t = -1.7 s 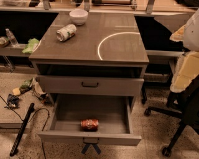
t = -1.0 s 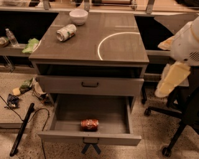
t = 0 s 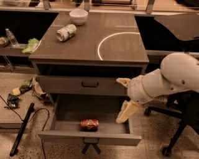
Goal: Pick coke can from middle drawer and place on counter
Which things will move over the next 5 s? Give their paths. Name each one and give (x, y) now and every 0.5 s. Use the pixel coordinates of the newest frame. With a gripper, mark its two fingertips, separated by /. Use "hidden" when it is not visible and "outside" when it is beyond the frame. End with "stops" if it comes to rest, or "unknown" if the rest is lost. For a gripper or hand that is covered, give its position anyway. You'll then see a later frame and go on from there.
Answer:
white gripper with yellow fingers: (118, 122)/(117, 80) (113, 122)/(114, 82) (103, 124)/(109, 88) (98, 128)/(103, 97) (95, 130)/(102, 101) (94, 129)/(100, 102) (90, 125)/(95, 105) (88, 127)/(93, 105) (86, 127)/(90, 110) (85, 128)/(89, 114) (85, 130)/(88, 115)

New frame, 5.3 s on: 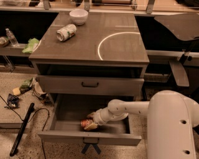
red coke can: (90, 125) (92, 123) (94, 122) (97, 120) (100, 114) (102, 107) (103, 96) (102, 92) (101, 79) (100, 65) (100, 48)
white gripper with yellow fingers: (85, 129)/(87, 116) (86, 127)/(89, 116) (89, 125)/(93, 114) (93, 123)/(97, 111) (95, 117)/(101, 105) (97, 109)/(104, 97) (98, 98)/(105, 85) (97, 94)/(104, 81) (95, 81)/(102, 67) (94, 67)/(100, 53) (94, 50)/(101, 36)

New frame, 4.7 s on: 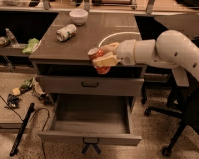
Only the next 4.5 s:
red coke can: (99, 61) (101, 42) (99, 34) (96, 34) (94, 36) (93, 37) (91, 37) (93, 39) stops
white gripper with yellow fingers: (93, 62)/(100, 48) (95, 43)/(101, 30) (93, 34)/(99, 21) (90, 35)/(96, 22) (88, 36)/(93, 25) (85, 38)/(91, 28) (84, 39)/(90, 29) (83, 43)/(94, 26) (83, 48)/(99, 22) (90, 42)/(107, 14)

